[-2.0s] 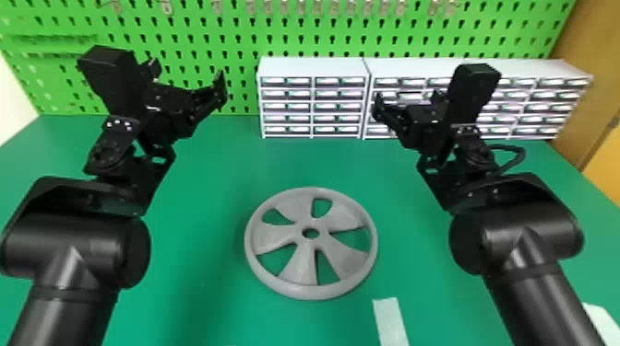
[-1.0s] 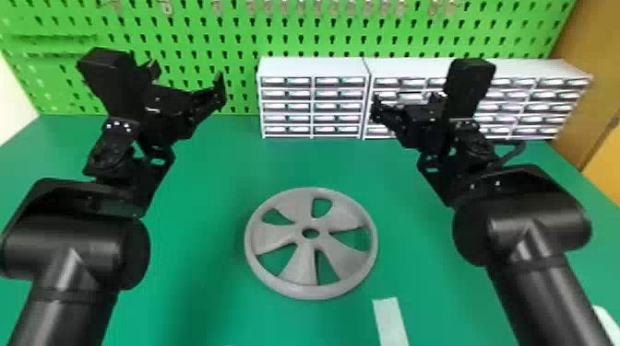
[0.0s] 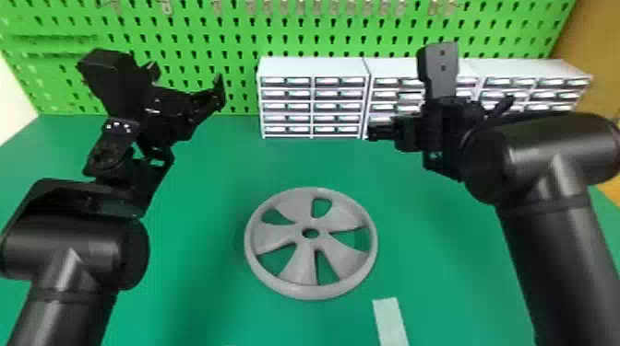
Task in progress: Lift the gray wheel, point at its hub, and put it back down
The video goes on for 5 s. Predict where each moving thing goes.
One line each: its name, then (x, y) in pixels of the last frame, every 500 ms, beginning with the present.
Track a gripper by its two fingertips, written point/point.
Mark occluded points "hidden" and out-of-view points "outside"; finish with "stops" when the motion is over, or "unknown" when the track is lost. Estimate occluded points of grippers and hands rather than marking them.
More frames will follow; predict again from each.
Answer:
gray five-spoke wheel: (311, 241) (311, 241) (311, 241) (311, 241) (311, 241) (311, 241) (316, 241) (322, 238) (323, 231) (327, 204) (334, 160)
robot's left gripper: (164, 64)/(222, 76) (165, 65)/(224, 77) (167, 67)/(225, 79) (169, 67)/(227, 79) (171, 67)/(229, 80) (172, 67)/(230, 80) (173, 68)/(231, 81) (175, 69)/(232, 82) (175, 70)/(233, 83) (176, 72)/(233, 85) (175, 75)/(232, 88)
robot's right gripper: (373, 127)/(423, 119) (365, 158)/(412, 149) (359, 186)/(403, 178) (359, 204)/(402, 197) (360, 216)/(402, 209) (363, 226)/(404, 219) (368, 228)/(397, 223) (378, 218)/(381, 217) (376, 213)/(379, 212) (381, 188)/(384, 187) (397, 138)/(401, 138)

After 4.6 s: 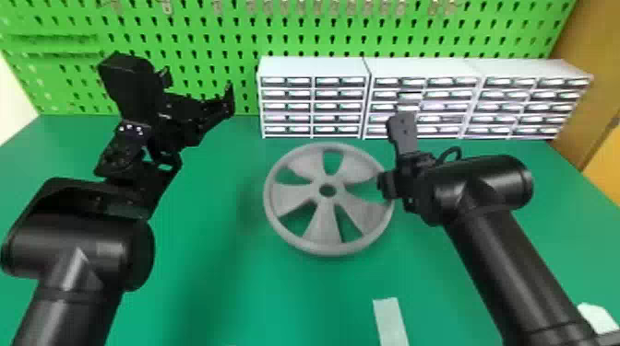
gray five-spoke wheel: (328, 197) (335, 151) (342, 104) (344, 69) (340, 52) (336, 34) (336, 37) (332, 40) (332, 41) (328, 40) (316, 43)
robot's left gripper: (176, 73)/(233, 85) (176, 77)/(232, 90) (181, 89)/(235, 102) (184, 105)/(237, 119) (188, 114)/(240, 128) (187, 116)/(238, 132) (182, 117)/(234, 133) (200, 119)/(232, 129) (232, 123)/(232, 123) (248, 115)/(248, 115) (275, 103)/(275, 103)
robot's right gripper: (383, 177)/(387, 177) (400, 130)/(404, 130) (409, 89)/(413, 89) (419, 48)/(424, 48) (424, 24)/(429, 23) (419, 3)/(425, 3) (417, 14)/(422, 13) (414, 16)/(419, 16) (413, 16)/(418, 16) (410, 15)/(415, 14) (395, 15)/(401, 14)

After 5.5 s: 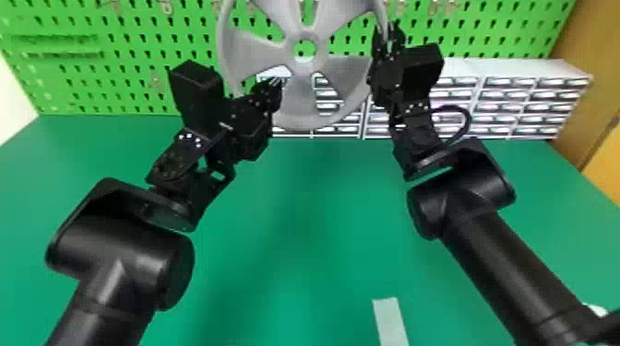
gray five-spoke wheel: (304, 48) (294, 56) (288, 59) (284, 61) (282, 61) (282, 60) (282, 61) (282, 63) (284, 63) (292, 63) (301, 64)
robot's left gripper: (284, 81)/(284, 81) (298, 64)/(298, 65) (303, 66)/(304, 67) (295, 62)/(296, 63) (295, 62)/(295, 62) (296, 65)/(297, 66) (295, 65)/(296, 66) (296, 68)/(297, 69) (300, 70)/(301, 70) (284, 67)/(285, 68) (216, 76)/(217, 76)
robot's right gripper: (383, 20)/(388, 19) (373, 26)/(378, 25) (365, 30)/(370, 29) (362, 32)/(367, 30) (362, 32)/(367, 31) (362, 29)/(367, 28) (361, 31)/(366, 30) (361, 32)/(365, 31) (361, 32)/(366, 30) (371, 32)/(376, 30) (380, 31)/(385, 30)

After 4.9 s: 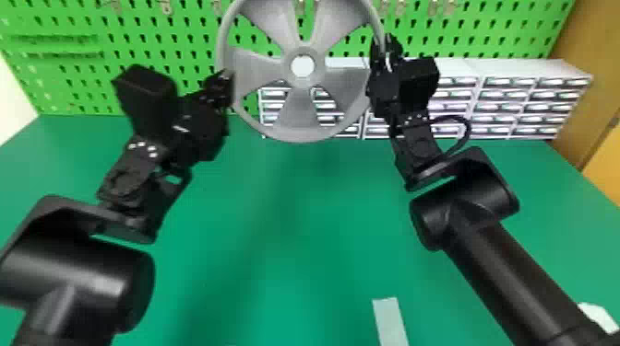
gray five-spoke wheel: (301, 64) (298, 63) (294, 68) (288, 81) (294, 123) (295, 164) (295, 199) (300, 221) (306, 228) (309, 233) (310, 235)
robot's left gripper: (236, 73)/(237, 73) (136, 82)/(137, 82) (77, 79)/(78, 79) (89, 83)/(90, 83) (91, 84)/(92, 85) (98, 86)/(99, 86) (104, 88)/(105, 88) (107, 89)/(108, 89) (110, 90)/(111, 90) stops
robot's right gripper: (380, 32)/(385, 31) (377, 30)/(382, 29) (373, 33)/(378, 32) (360, 56)/(364, 55) (356, 99)/(360, 98) (354, 142)/(358, 141) (348, 188)/(351, 188) (353, 203)/(357, 202) (360, 206)/(363, 205) (362, 211)/(365, 210) (363, 213)/(366, 212)

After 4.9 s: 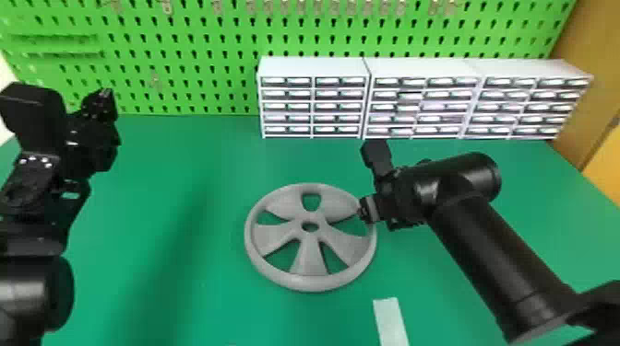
robot's left gripper: (113, 90)/(114, 91) (113, 90)/(114, 91) (113, 91)/(114, 91) (114, 92)/(115, 92) (135, 102)/(136, 102) (158, 108)/(159, 108) (181, 95)/(184, 96) (187, 94)/(227, 102) (183, 90)/(240, 101) (183, 97)/(238, 108) (176, 74)/(234, 84)
robot's right gripper: (362, 213)/(366, 212) (363, 215)/(366, 214) (359, 212)/(368, 210) (355, 205)/(382, 200) (376, 178)/(406, 175) (393, 136)/(426, 137) (397, 105)/(435, 104) (393, 96)/(437, 93) (388, 101)/(440, 96) (391, 108)/(446, 102) (399, 85)/(455, 81)

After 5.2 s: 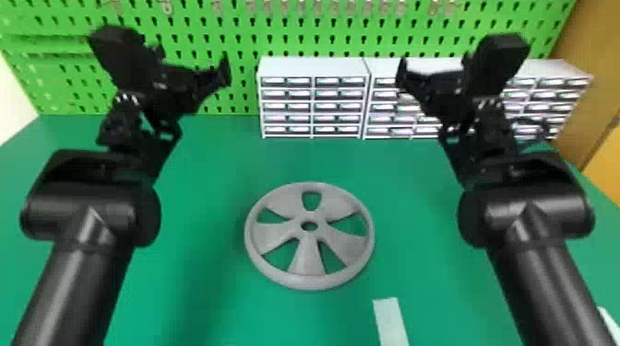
robot's left gripper: (167, 41)/(227, 52) outside outside outside outside outside outside outside outside outside outside
robot's right gripper: (406, 53)/(465, 48) outside outside outside outside outside outside outside outside outside outside

